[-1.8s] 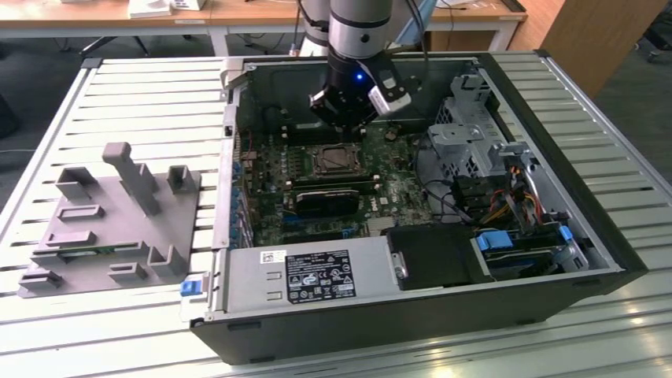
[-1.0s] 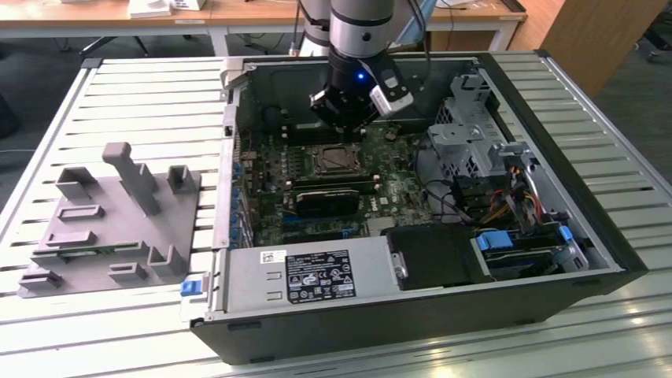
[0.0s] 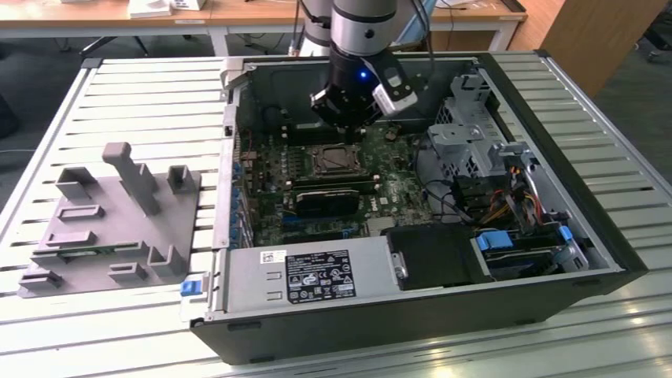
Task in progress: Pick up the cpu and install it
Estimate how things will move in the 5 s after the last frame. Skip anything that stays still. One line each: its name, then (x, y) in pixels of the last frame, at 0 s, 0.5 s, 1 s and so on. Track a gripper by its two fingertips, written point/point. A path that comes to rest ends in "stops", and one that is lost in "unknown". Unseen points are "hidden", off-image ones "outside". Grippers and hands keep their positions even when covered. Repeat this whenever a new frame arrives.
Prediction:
metal CPU socket lever: (354, 162) (354, 162) (354, 162) (354, 162) (352, 162) (350, 164) (348, 165) (346, 166) (344, 169) stops
gripper: (348, 149)/(347, 149) (349, 156)/(349, 156) (350, 160)/(350, 161) (350, 164)/(349, 164) (345, 167)/(345, 167) (343, 170)/(342, 170) (337, 171)/(337, 171) (336, 174)/(336, 174) (334, 177)/(334, 177) stops

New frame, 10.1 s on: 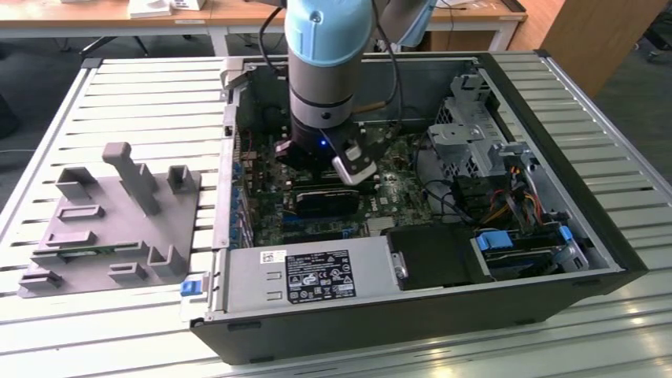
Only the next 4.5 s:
gripper: (317, 183)/(317, 183) (316, 182)/(316, 182) (315, 182)/(315, 182) (314, 182)/(314, 182) (313, 182)/(313, 182) (313, 182)/(312, 182) (313, 181)/(312, 181) (312, 177)/(312, 177) (312, 171)/(312, 171) (312, 167)/(312, 167)

